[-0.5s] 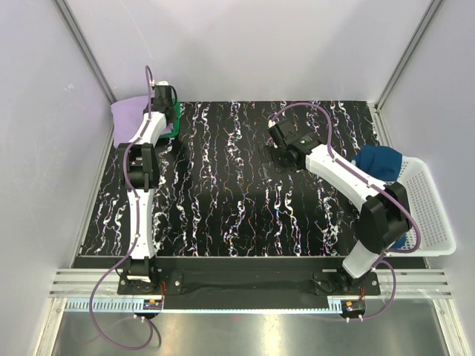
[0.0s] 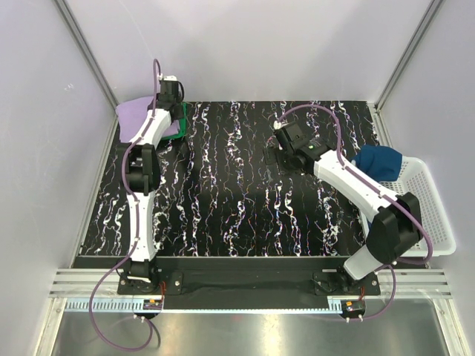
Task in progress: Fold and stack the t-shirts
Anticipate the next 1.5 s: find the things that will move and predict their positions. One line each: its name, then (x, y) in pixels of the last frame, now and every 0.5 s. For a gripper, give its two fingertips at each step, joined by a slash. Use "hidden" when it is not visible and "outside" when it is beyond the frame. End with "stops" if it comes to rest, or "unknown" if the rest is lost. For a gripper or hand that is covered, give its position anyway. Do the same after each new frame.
robot's left gripper: (168, 116)/(176, 115) (179, 117)/(195, 112) (209, 203)/(225, 201) (209, 207)/(210, 210)
robot's right gripper: (272, 178)/(296, 173) (274, 185)/(298, 184) (287, 217)/(301, 226) (289, 211)/(295, 222)

